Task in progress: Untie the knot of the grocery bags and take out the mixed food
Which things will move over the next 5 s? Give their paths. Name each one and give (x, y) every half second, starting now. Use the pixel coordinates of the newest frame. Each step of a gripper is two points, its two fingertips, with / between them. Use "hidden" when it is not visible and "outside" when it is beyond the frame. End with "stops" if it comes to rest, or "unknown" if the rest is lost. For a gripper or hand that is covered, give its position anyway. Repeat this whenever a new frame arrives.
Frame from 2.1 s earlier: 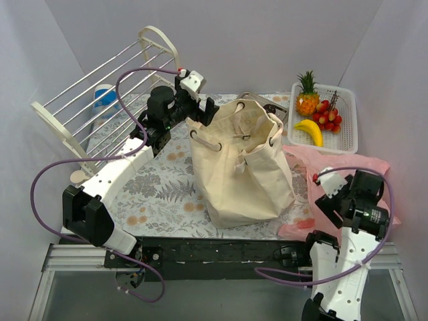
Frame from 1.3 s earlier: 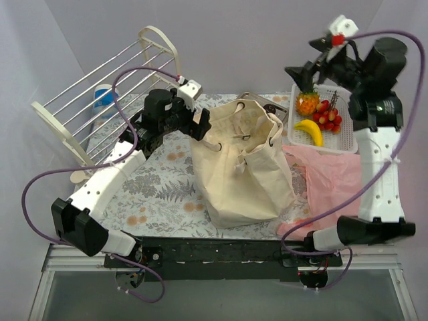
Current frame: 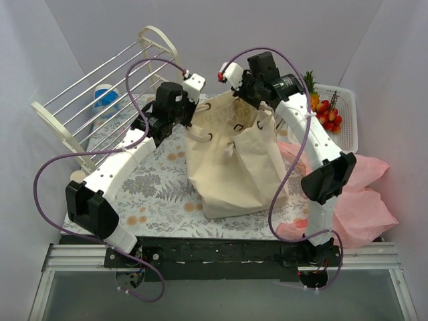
beige canvas tote bag: (234, 158) (224, 134) (220, 138) (217, 137) (221, 145) (224, 153) (221, 154) (221, 157) (223, 168) (222, 173) (220, 171)
robot's left gripper: (191, 110)/(192, 110) (175, 95)/(177, 96) (186, 114)/(187, 115) (191, 107)/(193, 108) (189, 107)/(191, 108) (184, 119)/(186, 120) (184, 125)/(186, 126) (189, 125)/(190, 127) (187, 130)/(189, 131) (187, 139)/(188, 140) (188, 136)/(190, 138)
robot's right gripper: (246, 97)/(246, 97) (247, 95)/(247, 95) (231, 83)/(242, 61) (215, 149)/(219, 129) (223, 144)/(225, 138) (238, 218)/(238, 218) (232, 183)/(231, 179) (216, 196)/(216, 196) (223, 228)/(222, 226) (222, 178)/(222, 175) (224, 174)/(223, 166)

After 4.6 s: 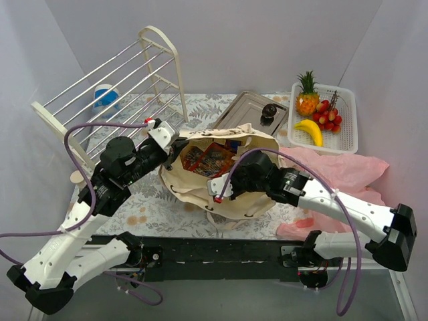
beige canvas tote bag: (221, 173) (220, 170) (217, 170) (219, 161) (220, 154) (224, 154) (226, 151) (226, 151) (227, 152) (228, 148) (229, 147)
red snack packet: (209, 160) (208, 158) (203, 154) (211, 155) (229, 166) (229, 153) (226, 131) (227, 128) (227, 135) (230, 129) (229, 132)
blue and silver drink can: (231, 145) hidden hidden hidden (229, 154) (232, 159) stops
robot's left gripper: (188, 139)/(189, 140) (188, 137)/(189, 138) (190, 135)/(191, 136) (191, 131)/(192, 133) (194, 133)/(195, 134) (189, 127)/(208, 147) (178, 107)/(197, 138) (205, 128)/(211, 141) (206, 136)/(207, 137) (206, 125)/(218, 148) (223, 132)/(224, 133)
robot's right gripper: (223, 179)/(222, 176) (224, 172)/(222, 162) (216, 170)/(211, 162) (214, 157)/(214, 157) (235, 160)/(235, 160) (239, 129)/(239, 129) (240, 104)/(240, 104) (241, 98)/(241, 98) (245, 104)/(245, 104) (245, 95)/(245, 95) (245, 107)/(245, 107)

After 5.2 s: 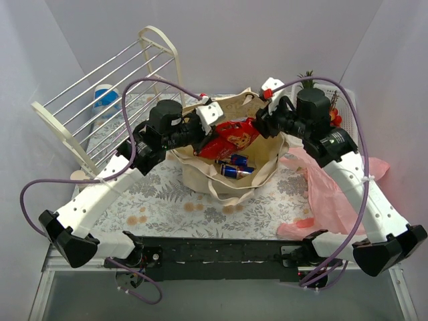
beige canvas tote bag: (229, 148) (225, 144) (222, 139) (222, 138) (224, 139) (225, 140) (226, 140) (227, 140) stops
red snack packet: (227, 138) (234, 106) (222, 72) (172, 45) (118, 36) (74, 39) (127, 51) (120, 33) (137, 25) (151, 46) (164, 65)
white wire rack: (115, 102) (115, 102) (115, 102) (115, 102) (115, 102) (115, 102) (136, 103) (136, 99) (136, 100) (139, 100) (141, 100)
robot's left gripper: (219, 132)/(220, 133) (227, 73)/(228, 75) (204, 55)/(206, 56) (140, 17)/(142, 18) (128, 11)/(130, 12) (61, 15)/(63, 16) (120, 38)/(121, 40) (89, 2)/(90, 4) (128, 7)/(129, 8) (151, 42)/(152, 43) (151, 50)/(167, 73)
robot's right gripper: (250, 121)/(257, 113) (257, 120)/(271, 104) (250, 120)/(262, 106) (252, 120)/(264, 105) (243, 130)/(253, 116) (243, 129)/(253, 116) (243, 132)/(253, 119) (242, 132)/(252, 119) (241, 133)/(251, 120) (241, 136)/(251, 124) (241, 137)/(251, 124)

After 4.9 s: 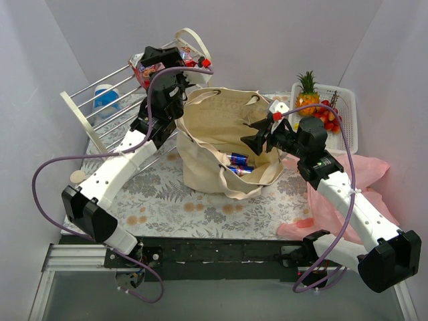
beige canvas tote bag: (229, 142) (229, 142) (229, 142) (229, 142) (229, 142) (229, 143) (229, 144) (229, 142) (226, 140) (218, 146) (222, 144)
red snack packet: (164, 65) (165, 69) (168, 70) (168, 72) (168, 73) (168, 73) (167, 74) (167, 73) (161, 73) (148, 76) (148, 71)
white wire rack: (141, 100) (141, 100) (141, 100) (141, 100) (141, 100) (141, 100) (141, 100) (141, 100) (138, 101) (125, 105) (124, 100)
robot's left gripper: (149, 47)/(163, 69) (163, 42)/(192, 63) (156, 59)/(157, 59) (160, 70)/(161, 70) (179, 57)/(181, 57) (172, 43)/(186, 48) (110, 39)/(137, 48) (118, 91)/(138, 104) (111, 110)/(124, 116) (101, 112)/(114, 116) (106, 107)/(115, 111)
robot's right gripper: (241, 137)/(251, 124) (241, 138)/(250, 125) (238, 140)/(247, 128) (238, 141)/(247, 129) (237, 143)/(246, 131) (236, 138)/(245, 127) (223, 104)/(231, 91) (218, 61)/(228, 52) (209, 73)/(216, 67) (189, 78)/(198, 70) (216, 68)/(225, 62)

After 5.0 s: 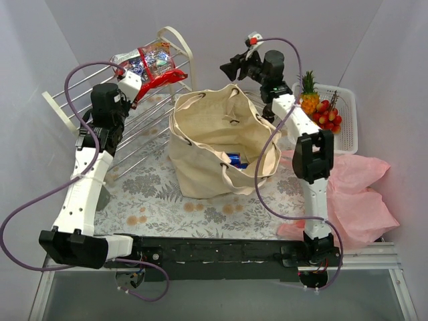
beige canvas tote bag: (223, 144) (223, 144) (223, 144) (223, 144) (222, 146) (224, 159) (230, 176) (228, 182) (227, 184) (227, 180) (226, 178)
red snack packet: (148, 70) (147, 63) (146, 56) stops
white wire rack: (124, 100) (124, 94) (124, 88) stops
robot's left gripper: (107, 105)/(115, 109) (105, 87)/(114, 90) (101, 88)/(123, 95) (101, 66)/(134, 78) (184, 75)/(201, 94) (210, 113)/(212, 115) (226, 125)/(227, 127) (200, 168)/(204, 186) (197, 145)/(208, 167) (200, 138)/(212, 160) (201, 137)/(213, 159)
robot's right gripper: (220, 66)/(229, 60) (223, 67)/(231, 59) (227, 74)/(236, 66) (239, 89)/(249, 73) (231, 171)/(232, 155) (239, 198)/(237, 182) (251, 212)/(247, 198) (251, 213)/(247, 200) (224, 187)/(223, 177) (222, 179)/(221, 165) (223, 177)/(221, 170)

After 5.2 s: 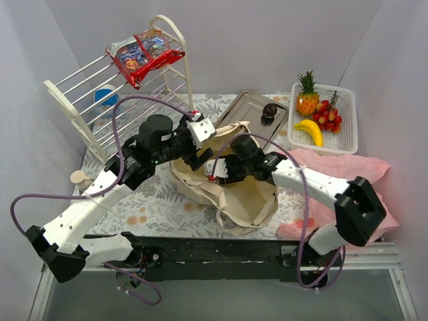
beige canvas tote bag: (227, 177) (227, 170) (225, 175) (224, 183) (223, 183) (222, 183) (221, 176) (222, 176) (224, 183) (228, 188) (231, 191)
blue and silver drink can: hidden (243, 141) (239, 134) (229, 129) (221, 129) (218, 129) (215, 112) (203, 102) (191, 110) (186, 116) (185, 119)
blue and silver drink can: hidden (229, 167) (229, 167) (229, 167) (229, 167) (229, 167) (229, 167) (229, 167) (229, 168) (234, 172) (241, 176)
robot's left gripper: (202, 132)/(214, 154) (225, 98)/(241, 118) (197, 63)/(213, 78) (215, 113)/(216, 114) (220, 116)/(220, 113) (229, 121)/(229, 118) (228, 110)/(228, 109) (204, 66)/(212, 72) (184, 101)/(196, 108) (181, 99)/(193, 106) (179, 108)/(191, 112)
robot's right gripper: (226, 175)/(225, 164) (240, 162)/(243, 147) (245, 141)/(243, 130) (225, 138)/(221, 132) (219, 141)/(215, 134) (216, 140)/(212, 133) (222, 143)/(216, 134) (242, 154)/(238, 141) (238, 150)/(235, 131) (230, 139)/(230, 139) (251, 152)/(251, 152)

